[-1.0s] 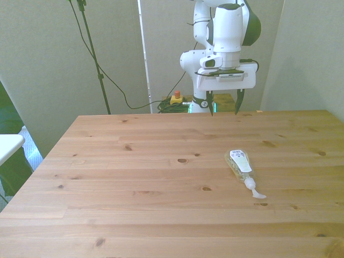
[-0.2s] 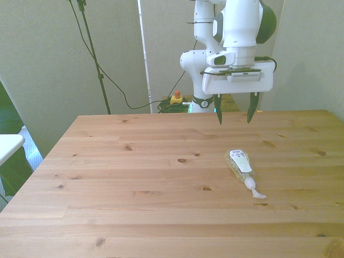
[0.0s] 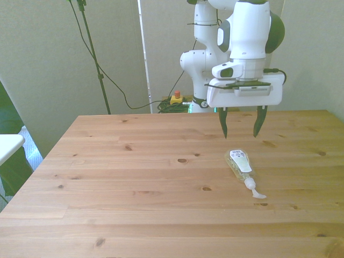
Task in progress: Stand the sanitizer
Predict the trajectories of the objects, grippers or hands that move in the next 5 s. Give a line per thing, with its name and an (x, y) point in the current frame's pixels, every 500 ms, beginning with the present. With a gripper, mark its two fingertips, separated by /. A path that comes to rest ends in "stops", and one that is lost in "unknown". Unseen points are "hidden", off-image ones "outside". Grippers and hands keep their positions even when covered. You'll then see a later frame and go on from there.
clear sanitizer pump bottle: (243, 170) (243, 170) (243, 170) (243, 170) (241, 170) (241, 171) (243, 172) (244, 174) (232, 175) (229, 176) (228, 175)
white gripper with dark fingers: (226, 138)/(255, 137) (228, 170)/(260, 170) (233, 192)/(265, 193) (233, 197)/(264, 197) (236, 199)/(259, 199) (241, 198)/(250, 198) (244, 196)/(251, 197) (239, 178)/(247, 177) (227, 161)/(235, 161) (223, 157)/(232, 160) (220, 156)/(233, 161)

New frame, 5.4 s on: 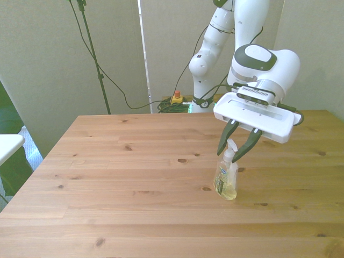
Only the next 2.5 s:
white gripper with dark fingers: (218, 155)/(233, 162) (225, 149)/(250, 155) (230, 142)/(263, 147) (226, 134)/(256, 136) (223, 127)/(249, 125) (220, 121)/(244, 116)

